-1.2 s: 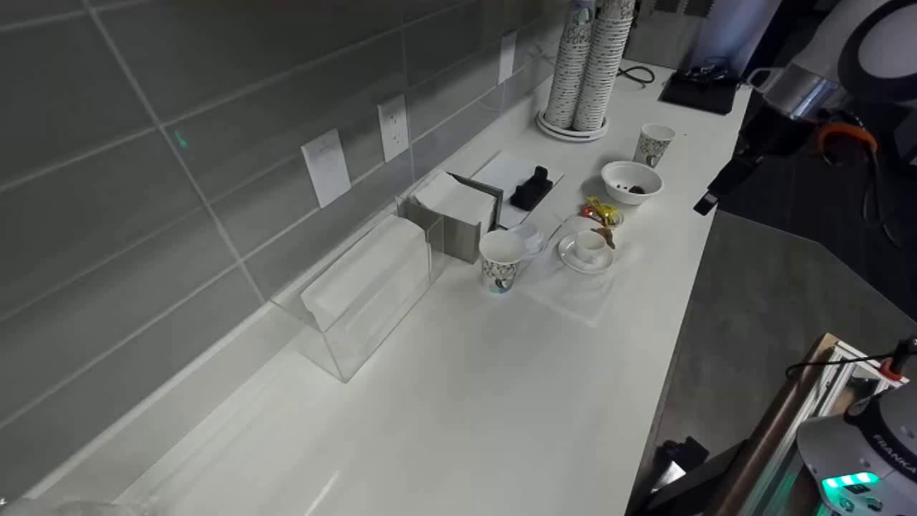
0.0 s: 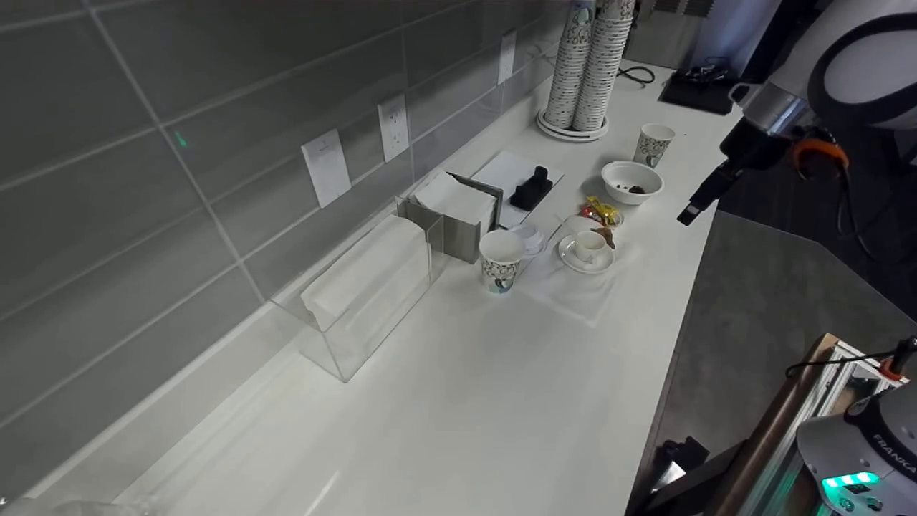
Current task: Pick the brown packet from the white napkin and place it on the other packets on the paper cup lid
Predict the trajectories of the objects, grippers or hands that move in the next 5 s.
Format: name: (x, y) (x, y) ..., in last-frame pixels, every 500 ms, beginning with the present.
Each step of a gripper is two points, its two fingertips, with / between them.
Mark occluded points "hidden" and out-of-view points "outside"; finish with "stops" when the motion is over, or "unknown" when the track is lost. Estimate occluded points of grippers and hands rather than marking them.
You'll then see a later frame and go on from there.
brown packet: (603, 238) (603, 238) (603, 238) (603, 238) (603, 238) (603, 238) (603, 237) (602, 231) (601, 217) (603, 195) (606, 198)
gripper: (699, 207)/(684, 220) (677, 209)/(659, 225) (650, 223)/(636, 237) (635, 223)/(621, 234) (626, 225)/(612, 236) (618, 228)/(608, 235) (616, 229)/(608, 234) (612, 232)/(612, 232) (607, 211)/(607, 211) (615, 185)/(615, 185) (617, 193)/(617, 193)

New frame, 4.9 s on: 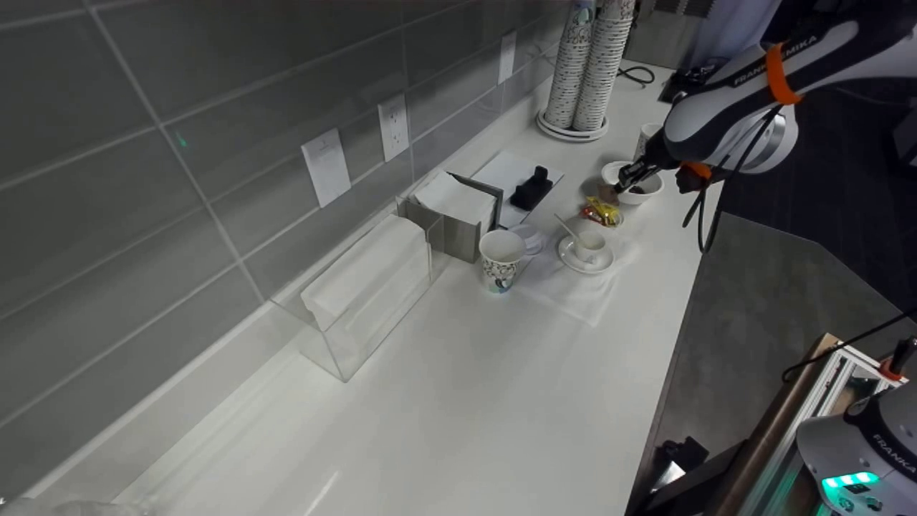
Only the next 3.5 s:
brown packet: (608, 195) (602, 205) (599, 209) (594, 211) stops
gripper: (617, 190)/(617, 190) (616, 202)/(615, 202) (610, 205)/(610, 205) (603, 205)/(603, 205) (603, 207)/(591, 213) (610, 200)/(586, 212) (636, 184)/(613, 197) (666, 167)/(644, 179)

